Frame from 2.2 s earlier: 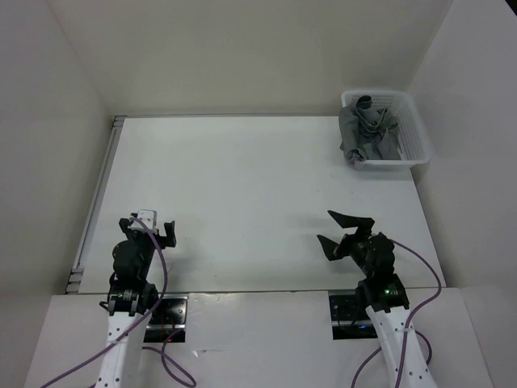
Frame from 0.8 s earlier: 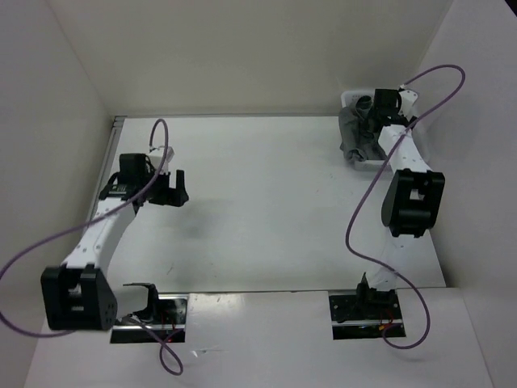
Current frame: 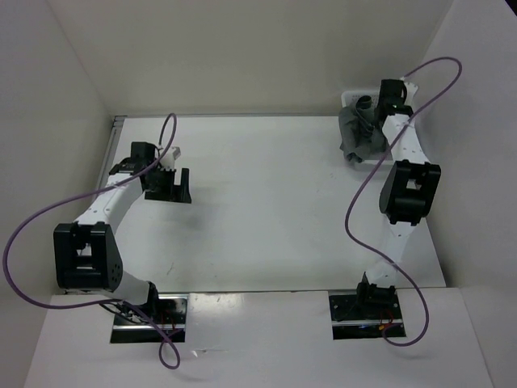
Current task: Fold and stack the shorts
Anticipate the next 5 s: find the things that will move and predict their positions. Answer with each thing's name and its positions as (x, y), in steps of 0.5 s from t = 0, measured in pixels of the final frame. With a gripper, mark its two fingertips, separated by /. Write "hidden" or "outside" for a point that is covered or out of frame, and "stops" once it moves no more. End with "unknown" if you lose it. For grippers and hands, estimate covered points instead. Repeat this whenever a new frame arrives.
grey shorts: (367, 132) (314, 107) (218, 222) (215, 223) (217, 220) (225, 199) (242, 175) (240, 187) (240, 187) (240, 186) (241, 181)
robot's left gripper: (168, 199)/(190, 201) (155, 162)/(180, 166) (130, 164)/(157, 164) (184, 187)/(206, 193) (193, 202)/(214, 210) (172, 174)/(196, 179) (158, 167)/(184, 171) (176, 175)/(200, 182) (222, 185)/(242, 198) (224, 194)/(227, 196) (196, 175)/(196, 175)
robot's right gripper: (386, 128)/(386, 128) (300, 32)/(300, 32) (206, 165)/(231, 154) (262, 184)/(282, 183) (238, 241)/(252, 233) (258, 153)/(260, 153) (227, 244)/(238, 223) (268, 168)/(291, 166) (278, 206)/(297, 206) (279, 206)/(285, 206) (297, 170)/(297, 170)

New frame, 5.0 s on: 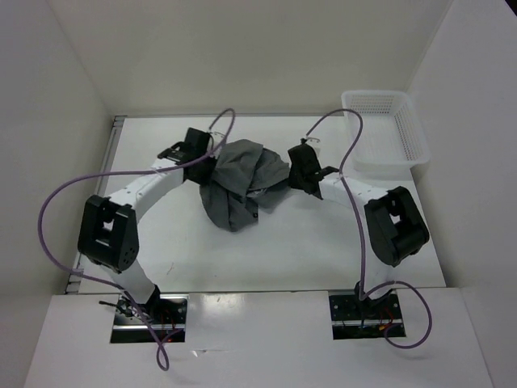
grey shorts: (242, 182) (238, 170) (238, 170) (238, 170) (239, 171) (246, 179) (246, 186) (246, 186) (246, 190) (246, 197) (245, 203)
robot's left gripper: (207, 180)/(207, 180) (167, 203)/(187, 207) (175, 188)/(197, 194) (192, 188)/(208, 194) (196, 184)/(196, 184) (164, 208)/(174, 210) (160, 211)/(180, 214) (155, 209)/(176, 212) (169, 214)/(169, 214) (165, 233)/(165, 233) (153, 237)/(172, 240)
robot's right gripper: (294, 180)/(294, 180) (299, 120)/(318, 124) (249, 193)/(266, 190) (248, 202)/(265, 200) (259, 203)/(259, 203) (289, 200)/(289, 200) (293, 214)/(300, 215) (293, 216)/(309, 222) (306, 220)/(306, 220) (309, 222)/(309, 222) (302, 231)/(316, 240)

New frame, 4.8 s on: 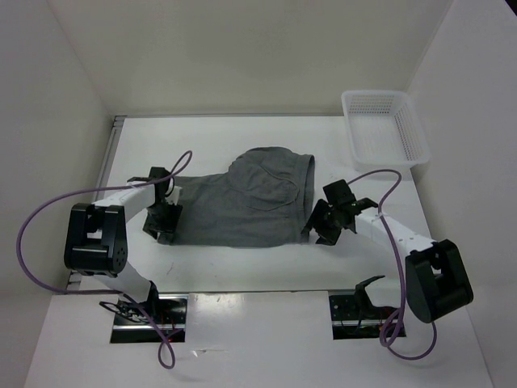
grey shorts: (245, 203) (245, 202) (245, 201) (225, 127) (225, 146) (230, 191) (230, 204) (229, 205) (229, 205) (230, 208) (228, 213)
robot's left gripper: (158, 238)/(172, 240) (155, 238)/(173, 240) (173, 240)/(173, 240) (148, 91)/(148, 91) (144, 155)/(144, 155) (149, 241)/(149, 241) (131, 219)/(153, 220) (160, 158)/(179, 159) (181, 157)/(197, 158) (192, 164)/(192, 164) (166, 174)/(169, 174)
robot's right gripper: (303, 232)/(316, 241) (297, 234)/(312, 243) (294, 238)/(294, 238) (284, 82)/(284, 82) (294, 159)/(294, 159) (295, 240)/(295, 240) (299, 225)/(314, 233) (300, 164)/(314, 171) (296, 169)/(310, 174) (301, 173)/(303, 174) (302, 173)/(302, 173)

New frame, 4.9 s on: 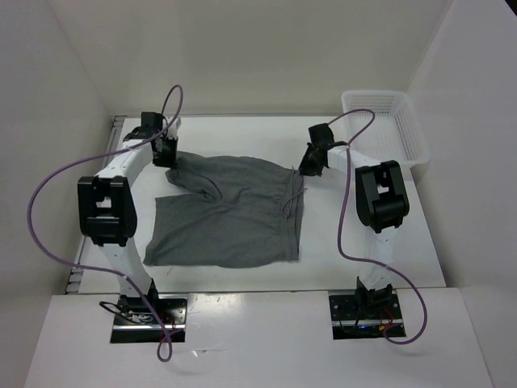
grey shorts: (228, 213) (228, 213) (228, 214) (228, 214) (228, 211) (227, 207) (234, 192) (237, 184) (224, 195) (217, 208) (215, 213)
robot's left gripper: (175, 167)/(175, 167) (161, 207)/(166, 207) (147, 159)/(166, 157) (173, 153)/(190, 154) (176, 160)/(190, 160) (188, 160)/(188, 160) (178, 90)/(178, 90) (173, 163)/(173, 163) (165, 163)/(165, 163) (156, 199)/(156, 199) (147, 222)/(148, 222)
robot's right gripper: (302, 173)/(302, 173) (302, 173)/(302, 173) (302, 172)/(304, 173) (297, 169)/(309, 173) (295, 173)/(309, 176) (300, 174)/(300, 174) (308, 135)/(308, 135) (303, 168)/(303, 168) (296, 189)/(296, 189) (282, 227)/(282, 227) (286, 245)/(295, 247)

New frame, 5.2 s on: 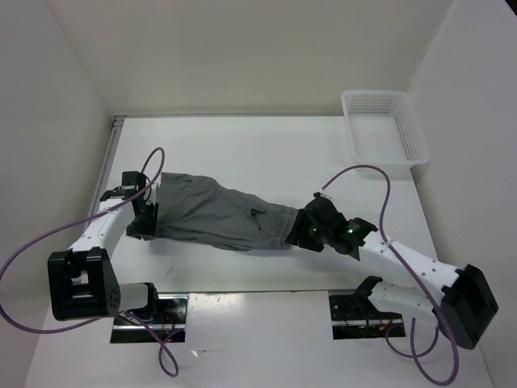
grey shorts: (215, 213) (213, 214) (213, 214) (213, 214) (212, 211) (217, 204) (223, 201) (224, 201) (224, 201) (221, 199) (217, 196)
robot's left gripper: (141, 237)/(151, 237) (142, 190)/(163, 190) (144, 184)/(159, 184) (158, 194)/(161, 194) (155, 177)/(155, 177) (158, 167)/(159, 167) (158, 163)/(169, 163) (162, 173)/(170, 173) (166, 178)/(168, 178) (164, 163)/(164, 163) (162, 166)/(170, 165)
robot's right gripper: (286, 241)/(298, 245) (281, 241)/(301, 247) (278, 243)/(290, 246) (278, 243)/(288, 245) (282, 242)/(282, 242) (289, 228)/(289, 228) (294, 223)/(300, 224) (295, 220)/(302, 221) (297, 220)/(303, 221) (297, 219)/(303, 220) (294, 216)/(309, 219)

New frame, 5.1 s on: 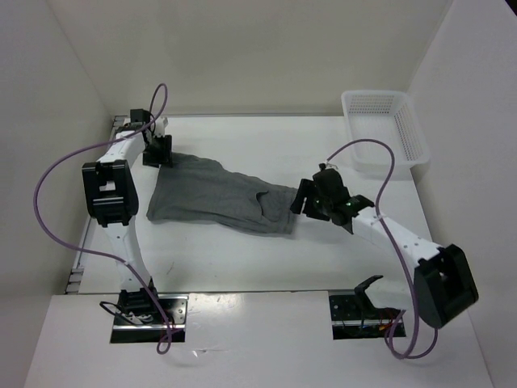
grey shorts: (217, 196) (217, 196) (215, 194) (236, 190) (239, 183) (226, 183) (217, 184) (225, 180) (236, 179) (243, 182) (250, 183)
robot's left gripper: (160, 166)/(173, 166) (157, 179)/(172, 179) (155, 184)/(171, 184) (164, 184)/(181, 183) (193, 187)/(206, 189) (202, 184)/(204, 185) (201, 183)/(204, 183) (173, 170)/(187, 173) (221, 167)/(234, 174) (242, 200)/(253, 207) (228, 185)/(241, 190)
robot's right gripper: (292, 208)/(310, 212) (280, 219)/(299, 224) (282, 218)/(282, 218) (314, 203)/(314, 203) (304, 173)/(304, 173) (225, 185)/(225, 185) (211, 175)/(211, 175) (272, 158)/(272, 158) (292, 159)/(292, 159) (297, 159)/(297, 159) (306, 154)/(306, 154)

